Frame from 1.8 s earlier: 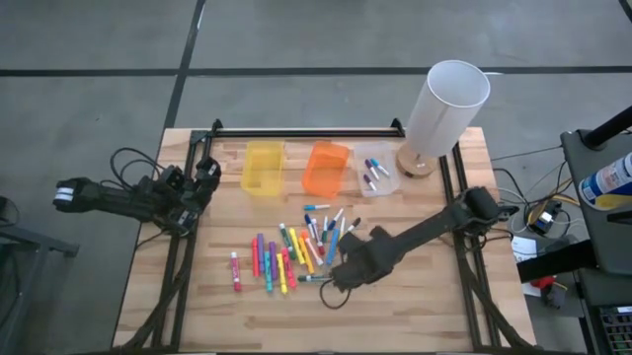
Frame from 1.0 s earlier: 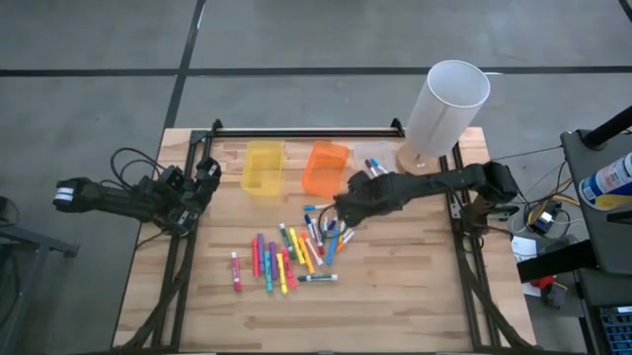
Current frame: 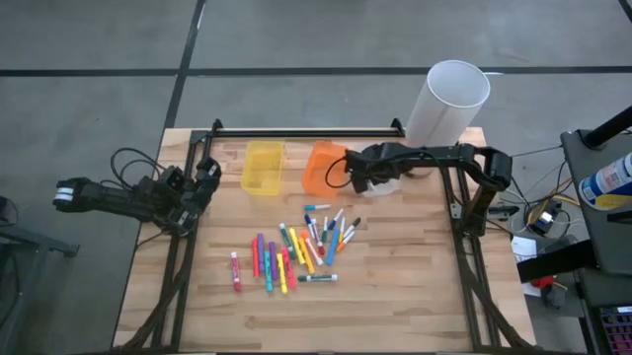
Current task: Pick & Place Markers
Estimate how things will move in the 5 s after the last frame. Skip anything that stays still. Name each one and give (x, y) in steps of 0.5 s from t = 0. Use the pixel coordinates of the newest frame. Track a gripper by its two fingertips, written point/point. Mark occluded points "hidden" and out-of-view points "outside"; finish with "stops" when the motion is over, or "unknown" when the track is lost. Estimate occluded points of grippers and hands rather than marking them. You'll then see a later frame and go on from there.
robot's right gripper: (380, 175)/(381, 175) (380, 177)/(381, 176) (376, 176)/(384, 173) (375, 177)/(384, 173) (366, 185)/(373, 179) (354, 204)/(354, 196) (350, 219)/(349, 213) (353, 224)/(352, 219) stops

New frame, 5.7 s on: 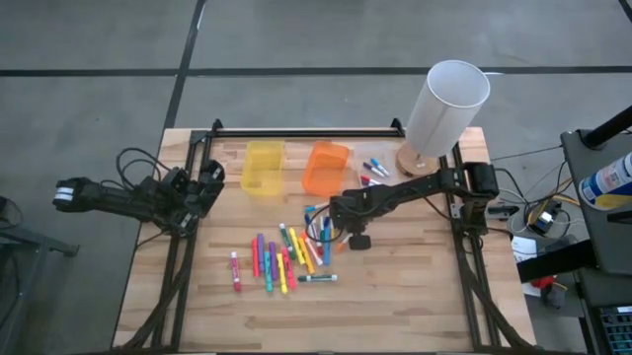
robot's left gripper: (233, 189)/(228, 198) (227, 186)/(222, 196) (247, 200)/(241, 210) (258, 219)/(251, 228) stops
robot's right gripper: (348, 227)/(348, 226) (338, 212)/(338, 210) (354, 180)/(355, 178) (369, 167)/(370, 166) (377, 174)/(378, 173) (377, 175)/(379, 173) (376, 177)/(382, 170) (369, 176)/(375, 168) (353, 215)/(354, 207) (346, 231)/(344, 221) (348, 240)/(345, 228)

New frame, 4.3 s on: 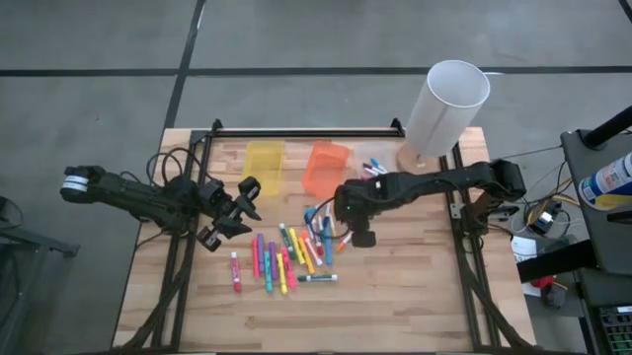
robot's right gripper: (347, 225)/(346, 217) (347, 236)/(345, 225) (350, 245)/(347, 234) (350, 244)/(348, 239) (351, 238)/(351, 237) (359, 195)/(360, 194) (371, 169)/(372, 169) (372, 165)/(373, 164) (377, 165)/(378, 164) (379, 170)/(380, 168) (379, 170)/(381, 168)

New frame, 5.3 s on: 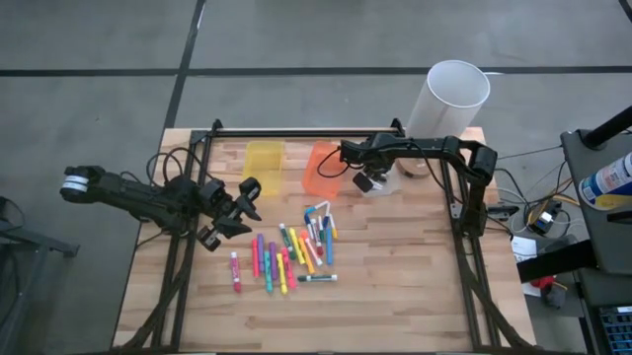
small yellow-capped white marker: (333, 226) (333, 226) (333, 226) (333, 226) (333, 226) (333, 226) (335, 224) (340, 220) (346, 216) (357, 199) (368, 182)
robot's right gripper: (378, 171)/(383, 166) (377, 172)/(383, 165) (349, 186)/(355, 180) (336, 211)/(340, 206) (332, 222)/(340, 214) (330, 221)/(336, 214) (329, 222)/(335, 215) (333, 222)/(337, 218) (337, 214)/(338, 213) (357, 182)/(358, 182) (369, 166)/(370, 165)

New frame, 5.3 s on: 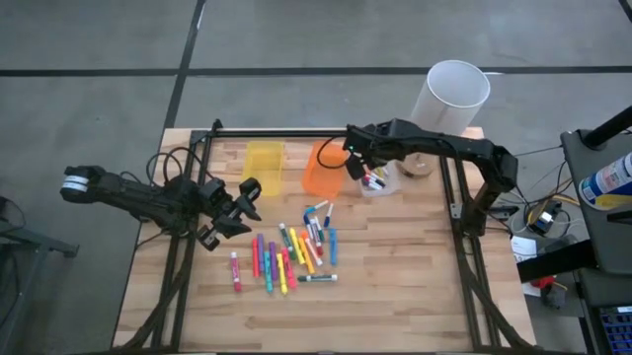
robot's right gripper: (373, 159)/(374, 159) (379, 161)/(380, 161) (377, 166)/(378, 166) (377, 169)/(378, 169) (375, 170)/(381, 167) (367, 170)/(373, 166) (341, 191)/(346, 188) (323, 213)/(328, 210) (328, 216)/(333, 214) (327, 215)/(334, 211) (327, 213)/(335, 209)

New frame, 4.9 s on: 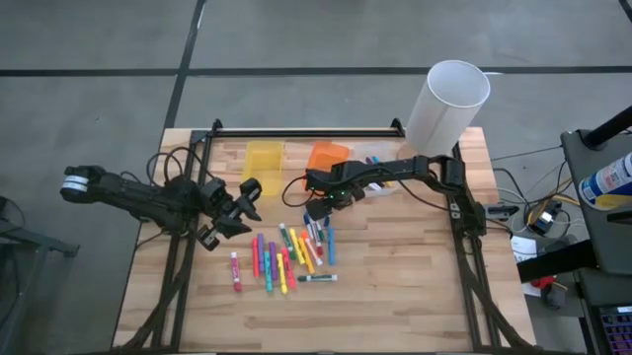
small navy-capped white marker: (329, 215) (331, 216) (335, 214) (341, 217) (356, 199) (370, 182) (381, 165) (380, 169) (380, 174) stops
robot's right gripper: (327, 212)/(335, 208) (327, 215)/(335, 211) (333, 213)/(333, 213) (337, 215)/(338, 214) (349, 192)/(350, 191) (368, 175)/(369, 174) (381, 160)/(382, 160) (377, 164)/(379, 164) (378, 167)/(379, 167) (377, 168)/(380, 167) (372, 167)/(382, 165)

